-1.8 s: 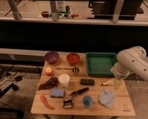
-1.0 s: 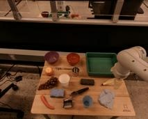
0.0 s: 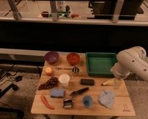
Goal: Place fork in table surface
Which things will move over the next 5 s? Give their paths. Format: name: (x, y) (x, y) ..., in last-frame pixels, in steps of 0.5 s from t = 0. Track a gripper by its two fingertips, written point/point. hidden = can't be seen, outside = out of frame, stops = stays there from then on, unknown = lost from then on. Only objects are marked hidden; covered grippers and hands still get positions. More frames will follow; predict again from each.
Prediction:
robot's right gripper: (116, 87)/(111, 71) (114, 88)/(110, 71) (111, 89)/(106, 72) (111, 89)/(106, 72) (111, 89)/(106, 72) (111, 89)/(106, 72) (102, 88)/(97, 71) (87, 83)/(81, 66) (79, 76)/(73, 61) (79, 76)/(73, 61) (73, 75)/(66, 61)

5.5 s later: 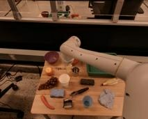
robot's right gripper: (68, 71)/(61, 58) (65, 71)/(60, 58) (62, 72)/(56, 60) (62, 70)/(56, 58) (62, 72)/(56, 61) (62, 72)/(56, 61) (61, 74)/(56, 63) (62, 74)/(59, 63) (63, 74)/(60, 63) (63, 74)/(62, 63) (64, 74)/(64, 63)

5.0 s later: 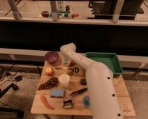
metal fork: (64, 69) (64, 69) (64, 69) (64, 69) (64, 69) (64, 69) (64, 69) (64, 70) (64, 68) (64, 67) (65, 65)
robot's right gripper: (64, 74)/(64, 63) (63, 74)/(63, 63) (62, 74)/(61, 63) (62, 74)/(61, 64) (62, 74)/(61, 64) (62, 73)/(61, 66) (62, 72)/(62, 67) (62, 70)/(62, 68) (62, 70)/(62, 68) (62, 68)/(61, 66) (62, 64)/(62, 62)

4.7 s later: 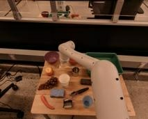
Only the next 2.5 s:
metal fork: (65, 66) (65, 64) (64, 62) (63, 61) (64, 64) (64, 65)
robot's right gripper: (61, 67)/(61, 65) (62, 63)/(62, 62) (61, 62)/(60, 60) (60, 62)/(60, 60) (61, 64)/(61, 62) (61, 65)/(61, 63)

